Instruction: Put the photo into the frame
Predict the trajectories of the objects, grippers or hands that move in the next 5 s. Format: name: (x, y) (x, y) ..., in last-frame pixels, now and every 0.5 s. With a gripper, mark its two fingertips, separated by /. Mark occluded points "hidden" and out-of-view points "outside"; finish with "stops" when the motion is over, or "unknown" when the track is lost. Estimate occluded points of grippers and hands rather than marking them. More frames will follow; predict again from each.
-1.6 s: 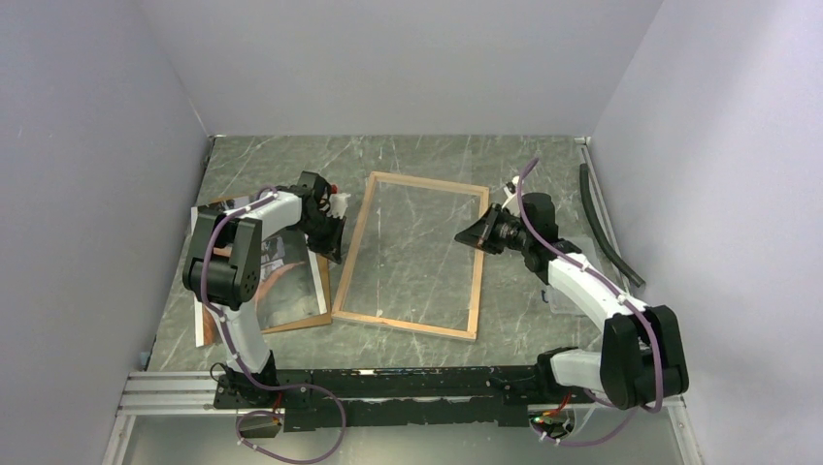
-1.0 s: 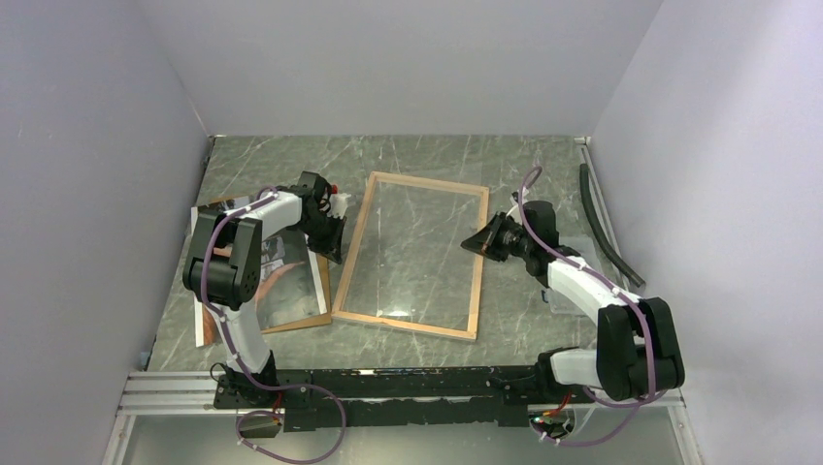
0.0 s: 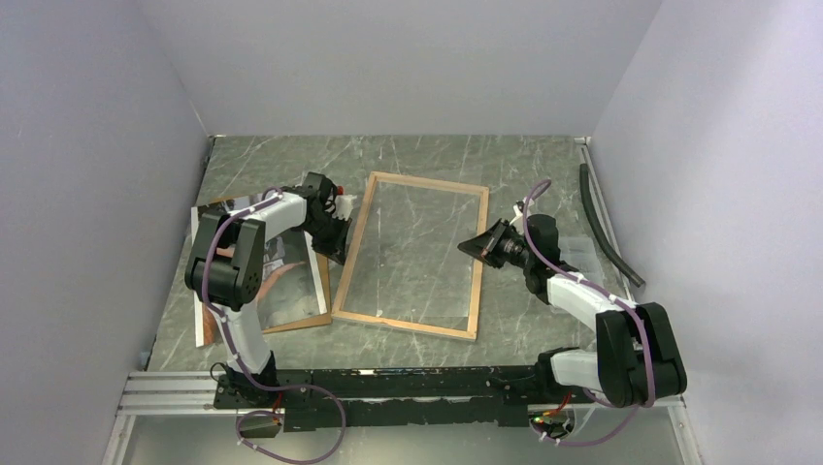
robot's right gripper: (460, 245)/(461, 245) (460, 243)/(461, 244) (462, 243)/(462, 243) (463, 245)/(463, 245) (458, 238)/(458, 238) (453, 225)/(453, 225) (454, 232)/(454, 232) (455, 238)/(458, 240) (444, 238)/(462, 248) (445, 242)/(471, 252) (446, 247)/(474, 255)

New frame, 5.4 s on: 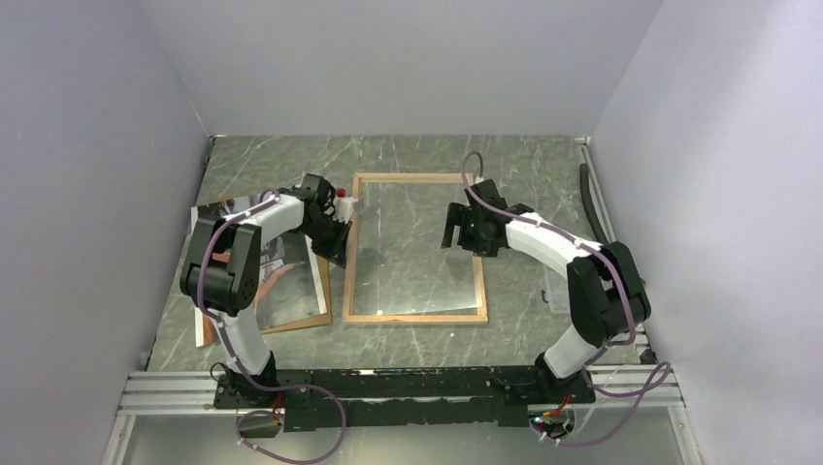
robot's left gripper: (345, 266)/(345, 266) (344, 265)/(344, 265) (343, 265)/(343, 265) (343, 264)/(343, 264) (343, 246)/(343, 246) stops
robot's right gripper: (443, 245)/(473, 252) (442, 244)/(476, 249) (444, 244)/(479, 247) (448, 239)/(482, 244) (446, 219)/(477, 226) (444, 221)/(473, 228) (441, 220)/(470, 227) (439, 224)/(467, 227) (438, 231)/(466, 230) (407, 236)/(434, 235) (423, 231)/(451, 233)

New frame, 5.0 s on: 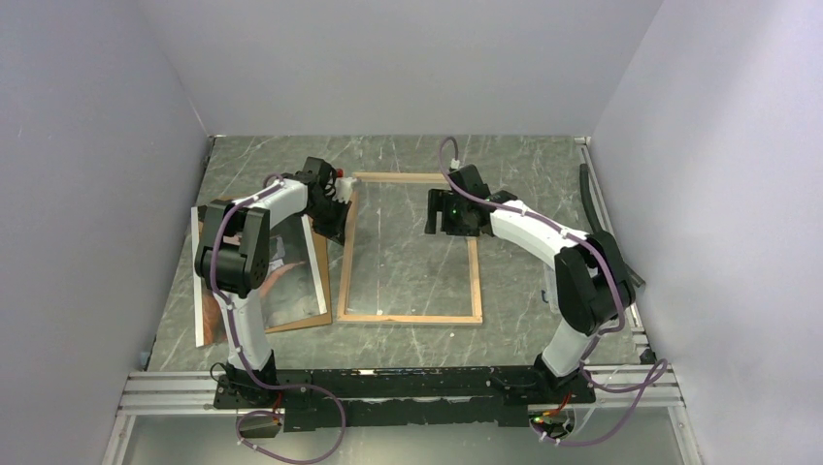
robot's right gripper: (426, 231)/(454, 233) (441, 237)/(469, 239) (440, 242)/(467, 244) (438, 241)/(462, 243) (427, 226)/(447, 230) (424, 229)/(437, 237) (427, 230)/(443, 237) (435, 231)/(443, 234) (432, 228)/(444, 234) (432, 229)/(432, 229) (432, 208)/(433, 208)

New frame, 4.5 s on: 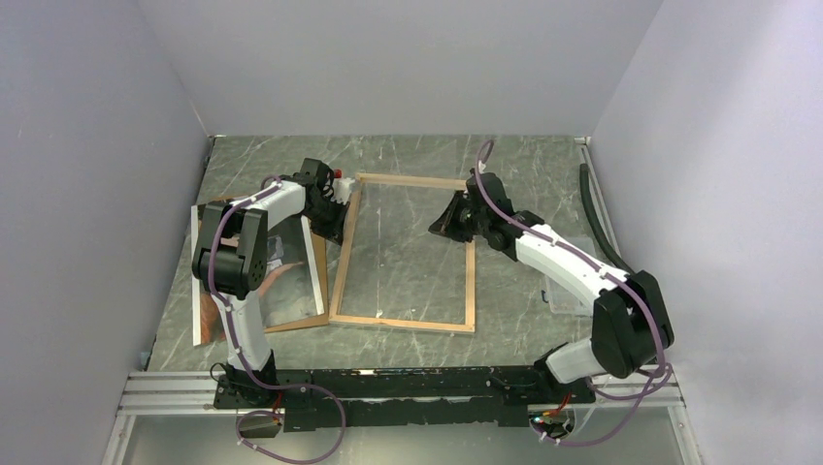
robot's right gripper: (432, 228)/(432, 228) (433, 208)/(433, 208) (430, 206)/(430, 206) (433, 221)/(433, 222) stops

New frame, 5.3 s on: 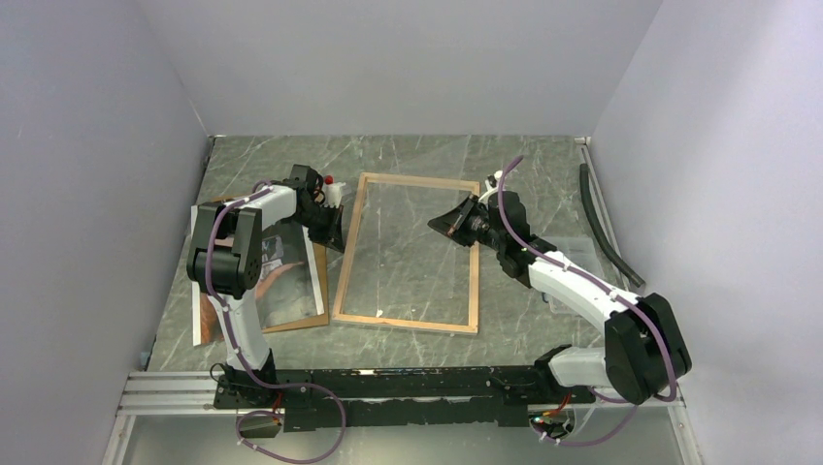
clear plastic sheet: (408, 232) (406, 234) (407, 237) (408, 242) (409, 247) (408, 249) (408, 251) (408, 253) (403, 248) stops
robot's right gripper: (430, 222)/(431, 222) (427, 225)/(427, 225) (427, 228)/(427, 228) (432, 234)/(432, 234) (434, 239)/(434, 239) (437, 248)/(437, 248) (438, 257)/(438, 257) (429, 245)/(429, 245) (422, 241)/(423, 241) stops

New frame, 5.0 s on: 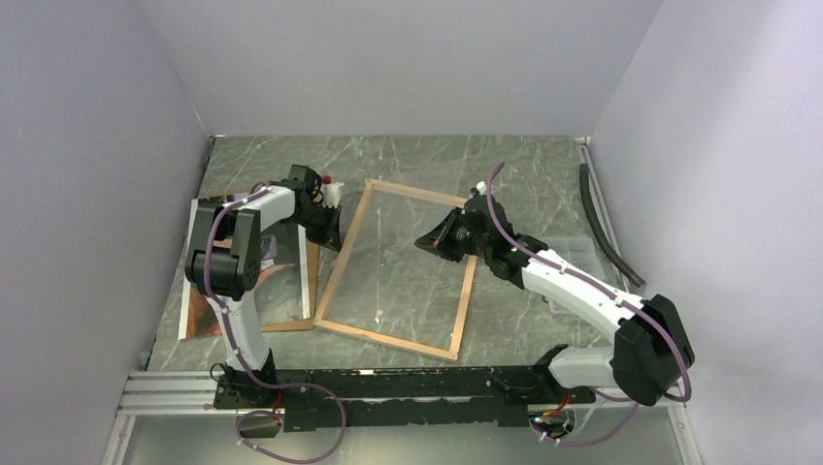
clear plastic sheet: (401, 249) (403, 258) (404, 263) (403, 265) (398, 258) (397, 256) (401, 263) (405, 266) (406, 259) (404, 246) (404, 247)
robot's right gripper: (417, 243)/(417, 243) (420, 254)/(420, 254) (424, 262)/(424, 262) (420, 263)/(421, 264) (407, 251)/(407, 251) (404, 248)/(404, 248) (419, 263)/(419, 263) (427, 271)/(427, 271) (433, 253)/(434, 253) (423, 242)/(440, 250) (429, 246)/(455, 255)

